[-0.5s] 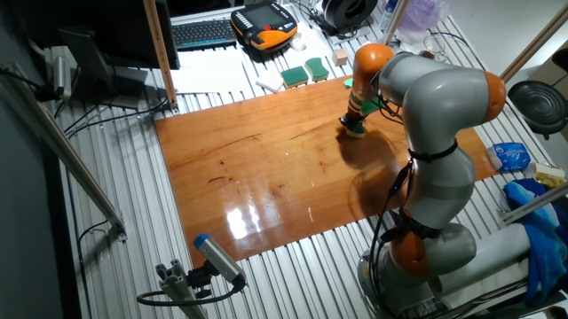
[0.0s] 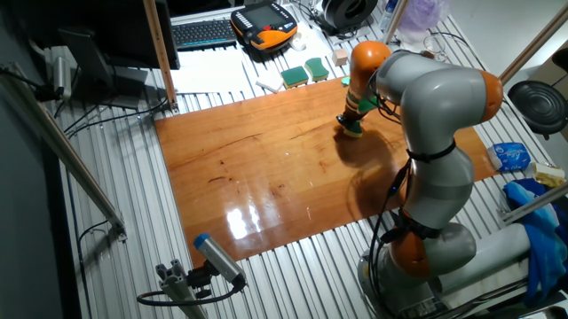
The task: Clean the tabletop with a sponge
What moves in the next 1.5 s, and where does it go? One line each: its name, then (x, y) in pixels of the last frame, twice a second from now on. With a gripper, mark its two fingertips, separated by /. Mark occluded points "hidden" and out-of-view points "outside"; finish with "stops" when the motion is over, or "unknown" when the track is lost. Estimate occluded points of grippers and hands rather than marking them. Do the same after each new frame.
gripper: (345, 125)/(347, 125) (343, 125)/(345, 124) (338, 123)/(345, 121) (335, 117)/(344, 115)

